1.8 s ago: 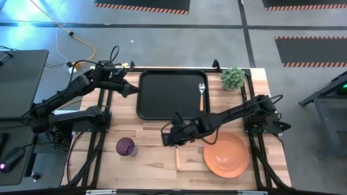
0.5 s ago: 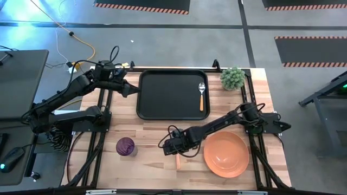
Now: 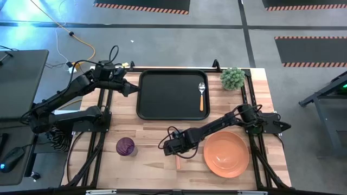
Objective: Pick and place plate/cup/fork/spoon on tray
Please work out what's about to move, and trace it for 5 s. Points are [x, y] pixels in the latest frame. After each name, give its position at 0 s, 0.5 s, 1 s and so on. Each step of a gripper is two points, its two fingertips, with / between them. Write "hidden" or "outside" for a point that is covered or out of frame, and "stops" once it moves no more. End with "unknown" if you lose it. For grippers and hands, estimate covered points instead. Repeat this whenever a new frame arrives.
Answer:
fork with pink handle: [177, 155] [178, 154] [179, 154] [179, 154] [177, 153] [184, 134] [190, 116] [199, 95] [197, 89] [197, 94] [195, 95]
robot's right gripper: [174, 151]/[178, 151] [175, 151]/[179, 151] [178, 150]/[178, 149] [178, 149]/[178, 149] [175, 148]/[175, 148] [177, 136]/[177, 136] [189, 110]/[189, 110] [200, 89]/[200, 89] [196, 83]/[196, 83] [194, 92]/[194, 92] [195, 92]/[195, 92]

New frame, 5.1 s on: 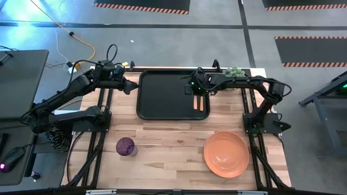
robot's right gripper: [194, 92]/[194, 92] [193, 97]/[194, 97] [194, 99]/[194, 99] [193, 98]/[195, 98] [192, 98]/[195, 98] [194, 96]/[197, 96] [198, 92]/[201, 92] stops

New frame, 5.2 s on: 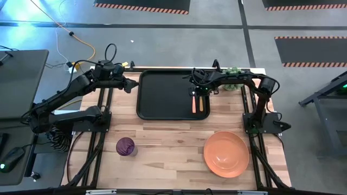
robot's left gripper: [136, 82]/[139, 83] [136, 82]/[139, 83] [136, 82]/[139, 83] [136, 82]/[139, 83] [136, 82]/[139, 83] [136, 82]/[139, 83] [136, 82]/[139, 83] [136, 82]/[139, 83] [136, 82]/[139, 83] [137, 77]/[140, 80] [138, 75]/[140, 79]
robot's right gripper: [199, 94]/[200, 94] [199, 95]/[200, 95] [199, 95]/[200, 95] [198, 95]/[200, 95] [198, 95]/[200, 95] [199, 95]/[201, 95] [198, 96]/[200, 96] [198, 95]/[200, 95] [199, 91]/[201, 91] [195, 87]/[197, 87] [190, 99]/[192, 99]

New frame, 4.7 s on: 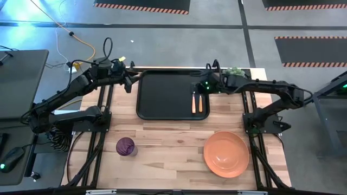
purple cup: [127, 147] [127, 147] [127, 147] [127, 147] [127, 147] [127, 147] [127, 147] [129, 146] [130, 146] [134, 138] [140, 118]
robot's left gripper: [138, 73]/[141, 77] [133, 73]/[135, 78] [123, 85]/[124, 90] [126, 106]/[126, 111] [126, 120]/[125, 126] [126, 131]/[126, 137] [127, 134]/[127, 140] [129, 135]/[129, 141] [129, 137]/[129, 138] [132, 129]/[132, 129] [135, 109]/[135, 109]
robot's right gripper: [193, 90]/[195, 90] [189, 101]/[191, 101] [188, 102]/[190, 101] [188, 99]/[190, 99] [189, 96]/[190, 95] stops

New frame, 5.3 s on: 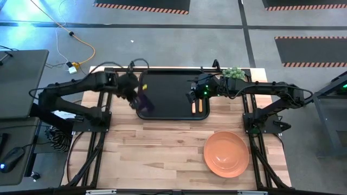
purple cup: [144, 103] [145, 82] [145, 77] stops
robot's left gripper: [136, 95]/[137, 95] [140, 76]/[140, 76] [140, 70]/[140, 70] [141, 69]/[141, 69] [140, 68]/[140, 68] [139, 68]/[140, 68] [139, 67]/[141, 69] [138, 65]/[140, 67] [136, 61]/[138, 63] [142, 67]/[143, 69] [146, 73]/[148, 76]
robot's right gripper: [186, 94]/[188, 93] [186, 89]/[188, 88] [187, 85]/[189, 85] [187, 85]/[189, 85] [187, 85]/[189, 85] [187, 85]/[189, 85] [187, 85]/[189, 85] [187, 85]/[189, 85] [187, 88]/[189, 87] [194, 106]/[196, 105] [209, 124]/[210, 122]

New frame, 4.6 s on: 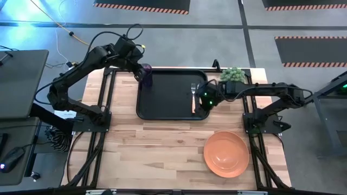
orange plate: [227, 154] [227, 154] [227, 154] [227, 154] [227, 154] [227, 154] [225, 155] [219, 162] [209, 158] [193, 142] [178, 112]
robot's left gripper: [143, 68]/[144, 70] [147, 75]/[149, 77] [150, 81]/[152, 83] [151, 83]/[153, 85] [151, 83]/[153, 85] [151, 83]/[153, 85] [151, 83]/[152, 85] [151, 83]/[152, 85] [151, 83]/[153, 85] [147, 75]/[149, 77] [144, 68]/[146, 70]
robot's right gripper: [196, 111]/[197, 109] [210, 126]/[211, 124] [216, 133]/[216, 129] [212, 135]/[210, 131] [210, 140]/[208, 136] [208, 142]/[206, 138] [209, 144]/[207, 140] [208, 143]/[208, 143] [205, 137]/[205, 137] [198, 123]/[198, 123] [187, 99]/[187, 99]

